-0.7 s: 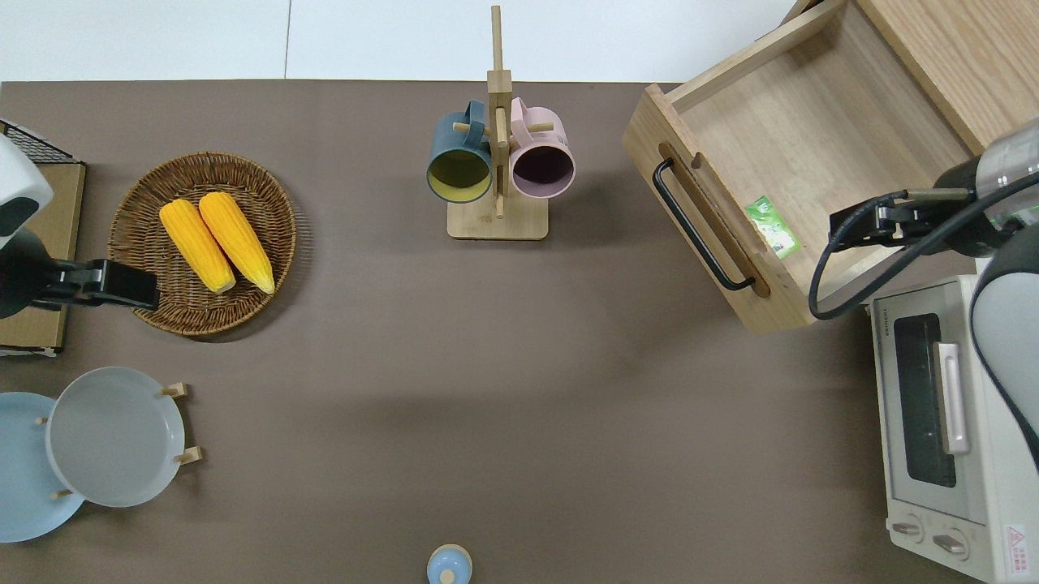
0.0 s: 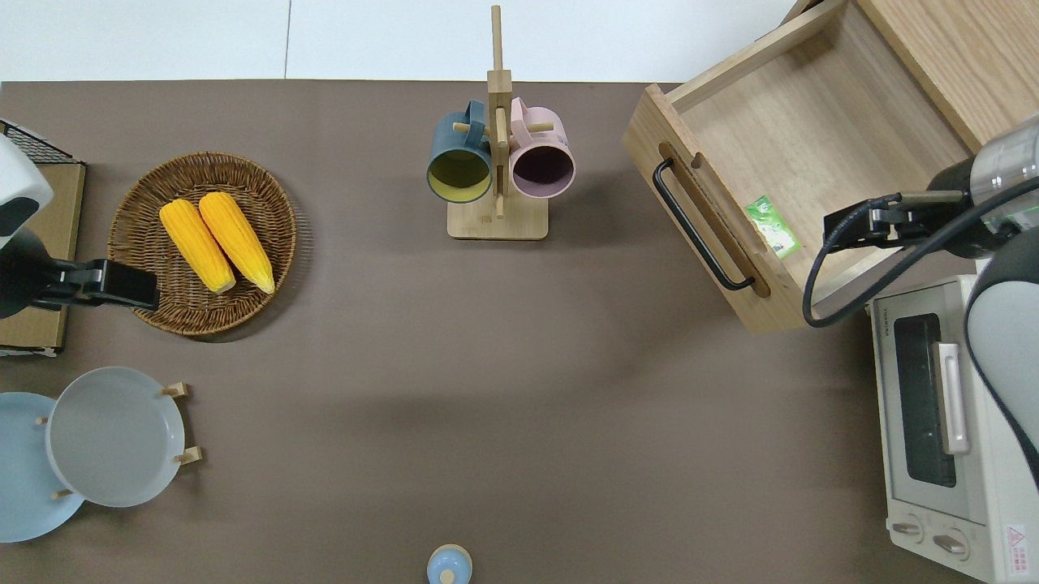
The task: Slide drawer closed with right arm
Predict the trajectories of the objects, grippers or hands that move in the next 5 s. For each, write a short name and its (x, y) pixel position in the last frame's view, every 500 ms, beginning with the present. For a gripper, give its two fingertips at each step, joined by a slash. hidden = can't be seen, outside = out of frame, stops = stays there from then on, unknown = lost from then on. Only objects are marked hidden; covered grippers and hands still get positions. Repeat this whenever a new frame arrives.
wooden drawer with black handle: (802, 164) (802, 164) (802, 164) (802, 164) (802, 164) (802, 164) (802, 164) (802, 164) (802, 164) (815, 156) (846, 137)
right gripper: (826, 222)/(826, 242) (841, 223)/(841, 243) (857, 224)/(857, 244) (877, 226)/(877, 245) (859, 234)/(859, 251) (711, 270)/(711, 288) (691, 269)/(693, 285) (679, 266)/(685, 280) (673, 259)/(682, 272) (709, 231)/(717, 244) (747, 205)/(755, 218)

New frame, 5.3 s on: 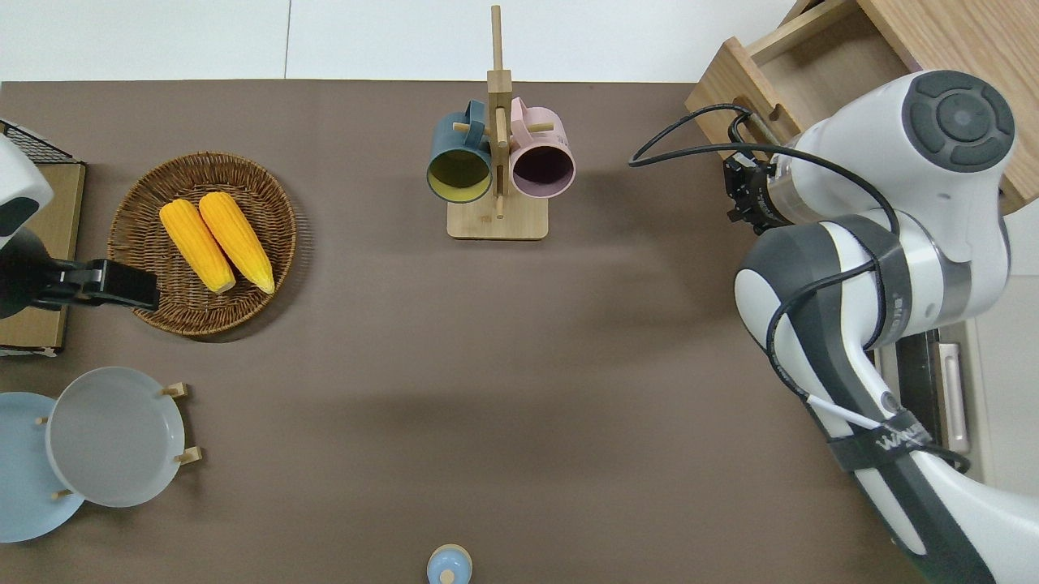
wooden drawer with black handle: (877, 118) (921, 93) (951, 75) (961, 69) (971, 63) stops
right gripper: (779, 185)/(787, 198) (825, 158)/(833, 171) (857, 138)/(865, 151) (869, 131)/(877, 144) (881, 125)/(890, 138) (873, 128)/(881, 141) (797, 156)/(805, 169) (748, 213)/(754, 228) (783, 241)/(786, 257) (794, 251)/(797, 268) (791, 255)/(794, 273)

